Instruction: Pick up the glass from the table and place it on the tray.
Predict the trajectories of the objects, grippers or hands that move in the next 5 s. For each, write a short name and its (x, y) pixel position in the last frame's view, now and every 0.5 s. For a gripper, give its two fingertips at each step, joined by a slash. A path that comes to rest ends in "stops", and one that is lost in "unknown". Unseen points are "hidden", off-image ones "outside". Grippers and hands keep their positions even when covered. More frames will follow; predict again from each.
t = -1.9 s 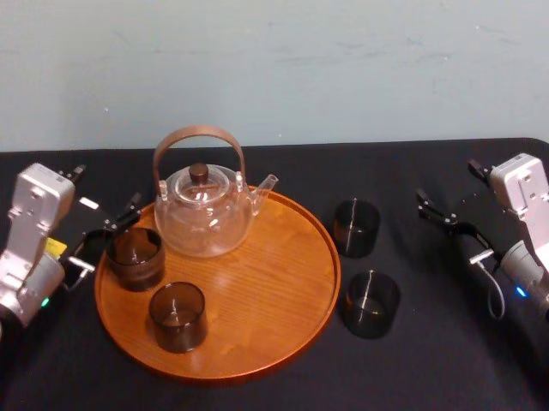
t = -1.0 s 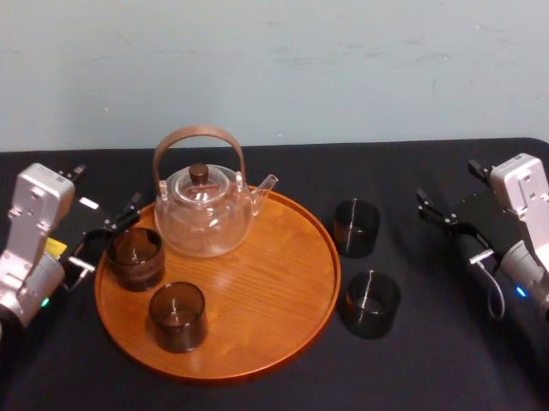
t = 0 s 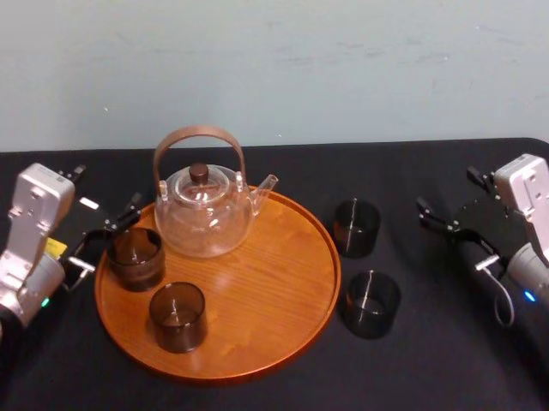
robot's right gripper: (422, 198)/(469, 171) (428, 225)/(473, 195) (426, 271)/(466, 236) (407, 301)/(441, 262) (381, 318)/(411, 275) (372, 320)/(402, 278) (367, 316)/(398, 276) (362, 312)/(392, 274) (353, 310)/(383, 271) stops

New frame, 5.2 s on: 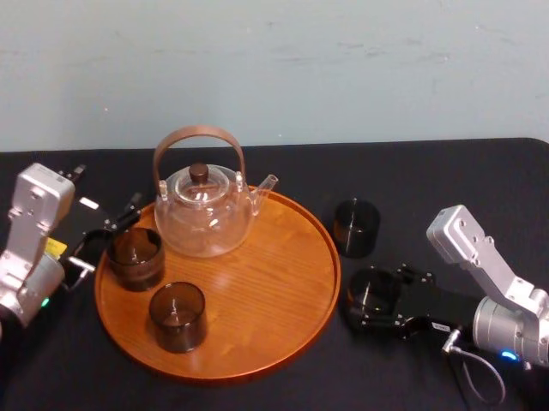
smoky glass cup: (374, 301) (383, 286) (385, 269) (363, 244) (328, 247) (308, 261) (288, 275) (275, 285) (270, 297) (268, 304) (266, 306)
robot's right gripper: (354, 307)/(381, 273) (357, 303)/(385, 269) (369, 273)/(398, 238) (340, 255)/(367, 217) (305, 259)/(330, 218) (282, 261)/(306, 220) (266, 289)/(288, 245) (256, 298)/(277, 255) (250, 311)/(271, 268) (250, 317)/(270, 274) (250, 318)/(271, 274)

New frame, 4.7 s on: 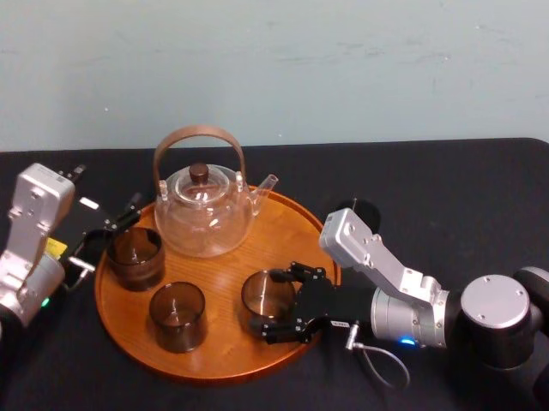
robot's right gripper: (250, 317)/(271, 274) (250, 319)/(272, 272) (250, 319)/(272, 272) (275, 325)/(295, 276) (329, 308)/(353, 261) (381, 266)/(415, 232) (392, 248)/(429, 221) (378, 242)/(415, 216) (362, 235)/(397, 208) (349, 233)/(383, 207) (342, 229)/(376, 203)

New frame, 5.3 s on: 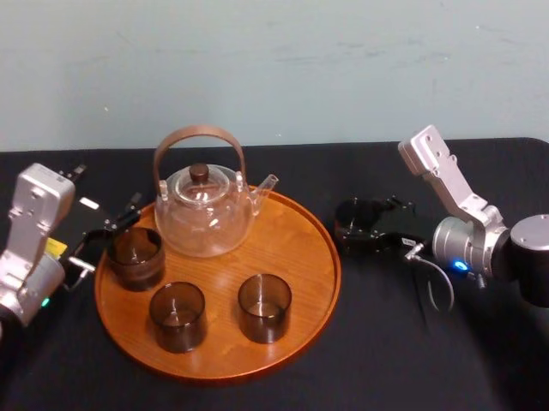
smoky glass cup: (356, 228) (356, 228) (356, 227) (358, 222) (365, 208) (330, 205) (306, 218) (297, 229) (294, 234) stops
robot's right gripper: (339, 228)/(373, 203) (336, 231)/(370, 204) (338, 228)/(369, 205) (339, 228)/(370, 204) (347, 210)/(378, 184) (312, 210)/(340, 180) (288, 224)/(315, 193) (278, 235)/(305, 205) (276, 240)/(303, 210) stops

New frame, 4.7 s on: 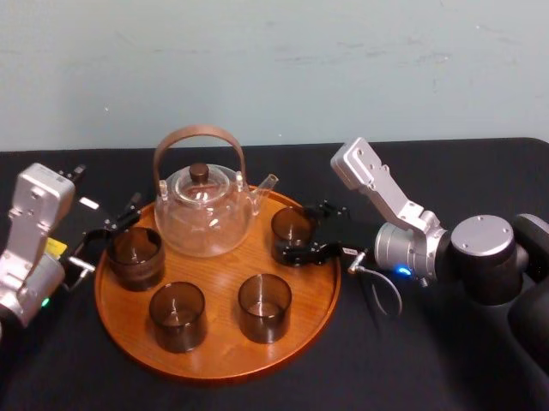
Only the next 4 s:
robot's right gripper: (277, 241)/(305, 210) (277, 242)/(306, 209) (286, 246)/(315, 213) (326, 253)/(355, 217) (365, 226)/(401, 195) (387, 196)/(433, 174) stops

